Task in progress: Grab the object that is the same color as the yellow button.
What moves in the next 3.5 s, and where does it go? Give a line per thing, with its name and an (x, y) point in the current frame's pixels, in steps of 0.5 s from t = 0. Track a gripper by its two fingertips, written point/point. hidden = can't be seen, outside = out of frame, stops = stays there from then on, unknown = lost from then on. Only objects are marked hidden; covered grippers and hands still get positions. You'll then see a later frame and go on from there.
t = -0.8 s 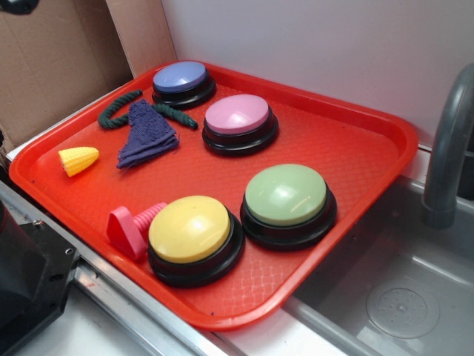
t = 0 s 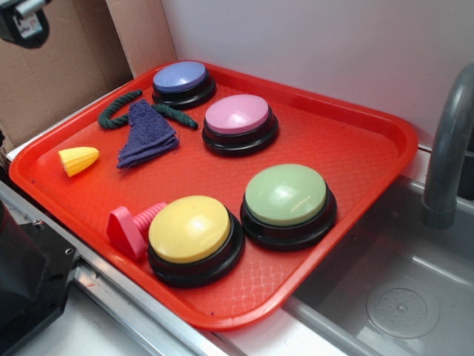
yellow toy corn: (78, 160) (78, 160) (78, 160) (77, 161) (76, 162) (69, 155) (56, 119) (61, 56)
robot's right gripper: outside/(36, 41) (6, 58)/(41, 73) (47, 105)/(79, 124) (75, 142)/(102, 164) (74, 158)/(99, 178) (71, 165)/(90, 177) (59, 122)/(87, 131) (66, 57)/(103, 59)

